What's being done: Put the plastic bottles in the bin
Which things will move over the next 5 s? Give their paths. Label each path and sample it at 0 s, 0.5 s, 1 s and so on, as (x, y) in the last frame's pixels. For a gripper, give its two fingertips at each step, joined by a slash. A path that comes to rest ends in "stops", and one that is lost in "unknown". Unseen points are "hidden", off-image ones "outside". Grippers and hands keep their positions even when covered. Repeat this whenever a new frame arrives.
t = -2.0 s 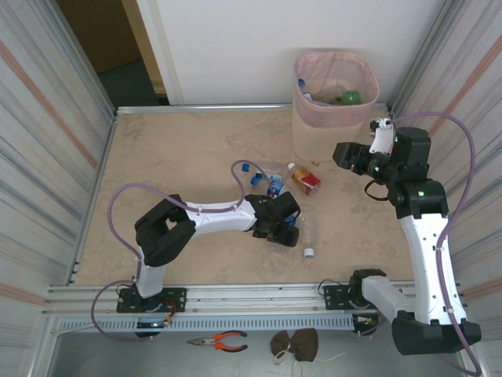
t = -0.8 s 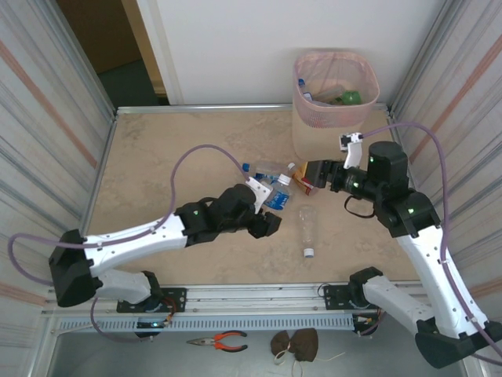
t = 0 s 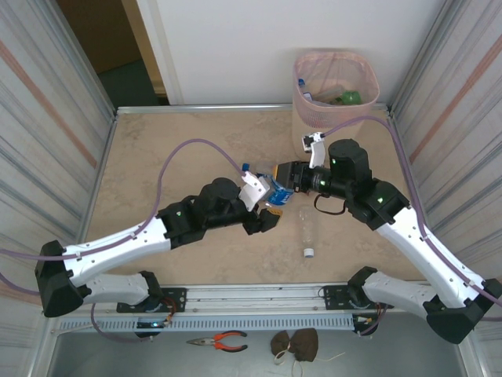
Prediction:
blue-label bottle with white cap: (278, 196) (289, 170) (333, 93) stops
robot's left gripper: (271, 199)/(281, 213) (258, 183)/(274, 203) (238, 166)/(256, 184) (232, 160)/(250, 175) (235, 157)/(252, 168) (235, 155)/(251, 166) (232, 152)/(248, 164) (232, 155)/(248, 166) (232, 163)/(248, 171) (230, 166)/(246, 174) (227, 169)/(243, 177)
robot's right gripper: (274, 169)/(281, 169) (299, 138)/(307, 139) (344, 65)/(354, 67) (335, 43)/(345, 38) (327, 57)/(334, 52) (321, 67)/(335, 56) (318, 55)/(337, 44) (325, 69)/(343, 66) (320, 111)/(337, 112) (302, 183)/(320, 184) (303, 211)/(320, 214)

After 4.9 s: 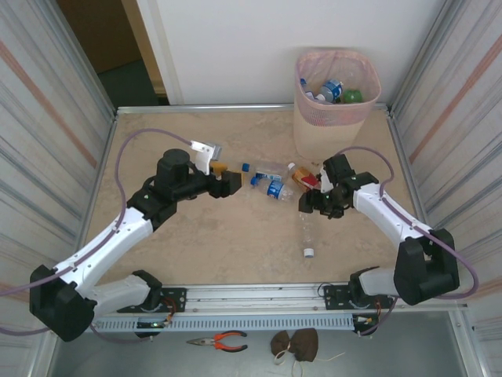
blue-label bottle with white cap: (332, 90) (332, 90) (332, 90) (332, 90) (332, 90) (332, 90) (332, 90) (330, 91) (327, 93) (323, 94) (323, 95)
clear unlabelled bottle with white cap: (307, 231) (307, 231) (313, 225) (317, 213) (325, 180) (335, 134) (345, 88) (345, 76) (339, 87) (331, 96) (322, 94)
robot's left gripper: (228, 168)/(244, 176) (226, 170)/(242, 177) (226, 170)/(242, 176) (226, 170)/(241, 176) (225, 170)/(241, 176) (224, 170)/(240, 176) (218, 166)/(235, 173) (216, 165)/(233, 171) stops
robot's right gripper: (302, 209)/(320, 212) (301, 214)/(317, 218) (302, 215)/(315, 219) (304, 201)/(318, 204) (319, 161)/(333, 165) (345, 92)/(360, 97) (357, 40)/(373, 43) (340, 54)/(354, 55) (329, 75)/(344, 74) (321, 82)/(336, 82) (317, 82)/(335, 82)

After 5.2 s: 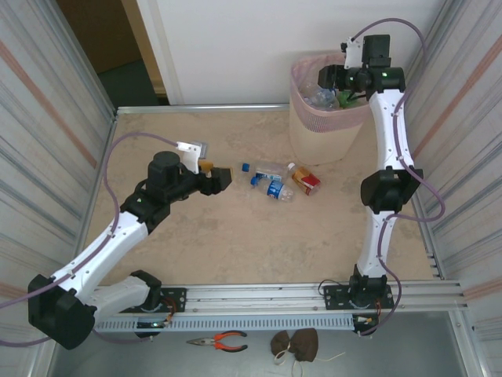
square bottle with blue cap and pink flower label: (265, 170) (265, 170) (265, 170) (265, 170) (265, 170) (265, 170) (266, 170) (265, 164) (264, 155) (261, 157) (261, 161)
robot's left gripper: (214, 166)/(232, 171) (214, 166)/(232, 172) (215, 168)/(232, 173) (221, 173)/(238, 171) (231, 171)/(244, 161) (242, 175)/(248, 160) (246, 170)/(249, 160) (246, 167)/(247, 161) (243, 143)/(246, 138) (245, 133)/(249, 131) (246, 133)/(249, 135)
robot's right gripper: (321, 78)/(337, 79) (319, 87)/(327, 87) (321, 84)/(329, 84) (329, 81)/(340, 81) (335, 99)/(346, 100) (338, 103)/(350, 103) (340, 109)/(352, 109) (342, 111)/(354, 111) (333, 121)/(347, 120) (290, 145)/(304, 136) (262, 159)/(276, 142)

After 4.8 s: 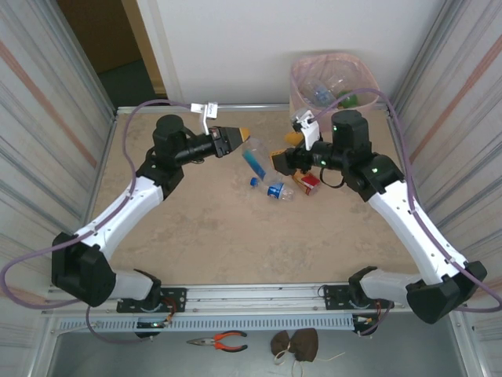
square bottle with blue cap and pink flower label: (259, 159) (264, 165) (264, 165) (299, 129) (334, 93) (361, 66) (357, 80) (357, 87) (358, 93) stops
robot's left gripper: (245, 132)/(248, 133) (252, 138)/(255, 141) (251, 138)/(254, 142) (236, 135)/(244, 145) (233, 139)/(242, 148) (231, 143)/(241, 151) (230, 146)/(240, 153) (230, 146)/(240, 152) (230, 146)/(240, 152) (230, 150)/(240, 156) (234, 161)/(245, 160)
robot's right gripper: (271, 154)/(285, 139) (251, 165)/(263, 148) (249, 162)/(257, 149) (269, 134)/(280, 124) (336, 63)/(353, 57) (348, 56)/(364, 51) (345, 78)/(360, 74) (352, 68)/(374, 63) (356, 72)/(365, 70) (349, 89)/(357, 88) (354, 78)/(363, 77)

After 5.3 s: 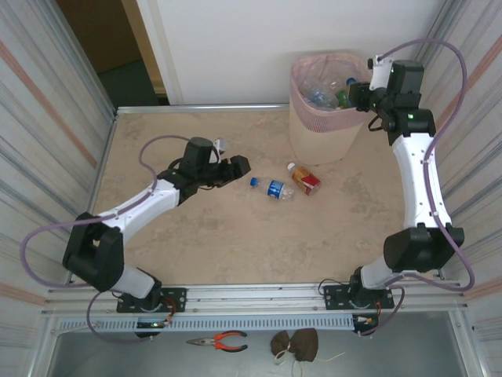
blue-label bottle with blue cap: (272, 188) (272, 188) (272, 188) (272, 190) (272, 177) (274, 173) (277, 170) (284, 160) (312, 123) (339, 85) (338, 63)
robot's left gripper: (237, 174)/(250, 168) (243, 190)/(255, 177) (253, 187)/(260, 175) (255, 184)/(258, 178) (254, 165)/(258, 160) (259, 144)/(263, 142) (269, 137)/(272, 139) (269, 138)/(274, 143) (246, 130)/(255, 139) (240, 135)/(250, 143) (237, 138)/(247, 146)
robot's right gripper: (355, 88)/(365, 87) (355, 114)/(365, 113) (355, 117)/(366, 117) (355, 119)/(366, 119) (331, 129)/(342, 127) (290, 156)/(303, 147) (267, 165)/(282, 151) (264, 162)/(274, 153) (284, 137)/(296, 131) (352, 60)/(363, 67) (350, 43)/(352, 58)

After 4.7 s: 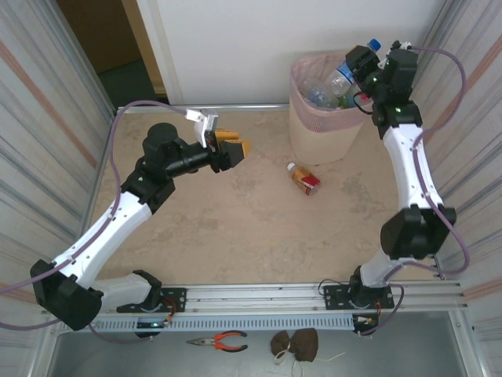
blue-label bottle with blue cap: (350, 69) (329, 60) (327, 63) (324, 65) (322, 69) (322, 76) stops
robot's left gripper: (239, 137)/(249, 145) (235, 139)/(246, 146) (230, 138)/(241, 144) (230, 140)/(241, 145) (229, 140)/(240, 145) (230, 141)/(241, 145) (229, 142)/(239, 146) (228, 147)/(239, 152) (227, 151)/(237, 155) stops
robot's right gripper: (353, 53)/(360, 64) (344, 44)/(344, 59) (336, 50)/(335, 73) (346, 38)/(347, 62) (328, 32)/(329, 52) (327, 47)/(330, 67) (336, 43)/(344, 61) (331, 83)/(349, 90) (306, 156)/(326, 147) (301, 179)/(316, 167) (300, 187)/(312, 177)

